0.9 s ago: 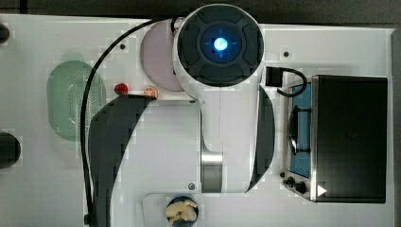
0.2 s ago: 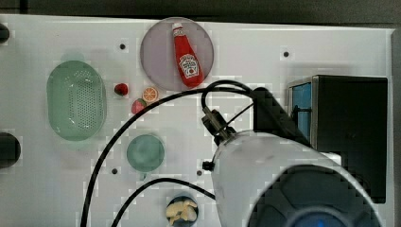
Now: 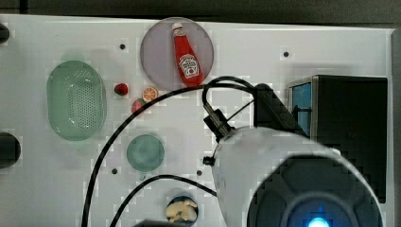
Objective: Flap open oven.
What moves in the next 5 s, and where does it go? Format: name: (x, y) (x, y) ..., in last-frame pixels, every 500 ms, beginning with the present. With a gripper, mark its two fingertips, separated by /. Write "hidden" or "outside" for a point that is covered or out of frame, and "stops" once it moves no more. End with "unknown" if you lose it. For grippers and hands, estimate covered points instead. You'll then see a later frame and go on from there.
blue oven door with black handle: (301, 130) (301, 130) (301, 130) (301, 130) (301, 130) (301, 130) (301, 130) (301, 130) (297, 130) (282, 129) (271, 128)
gripper: (245, 163)/(221, 130) (231, 152)/(221, 139) (251, 145)/(240, 134) (286, 144)/(275, 137) (318, 142)/(307, 139) (318, 146)/(308, 144) (312, 135)/(302, 134) (310, 135)/(300, 135) (295, 131)/(284, 131) (272, 127)/(263, 127) (254, 126)/(245, 127)

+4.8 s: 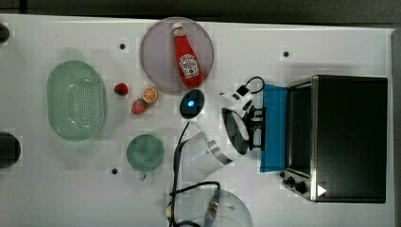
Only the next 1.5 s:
gripper: (259, 125)/(250, 126) (247, 128)/(239, 129) (244, 127)/(237, 128) (238, 123)/(230, 122)

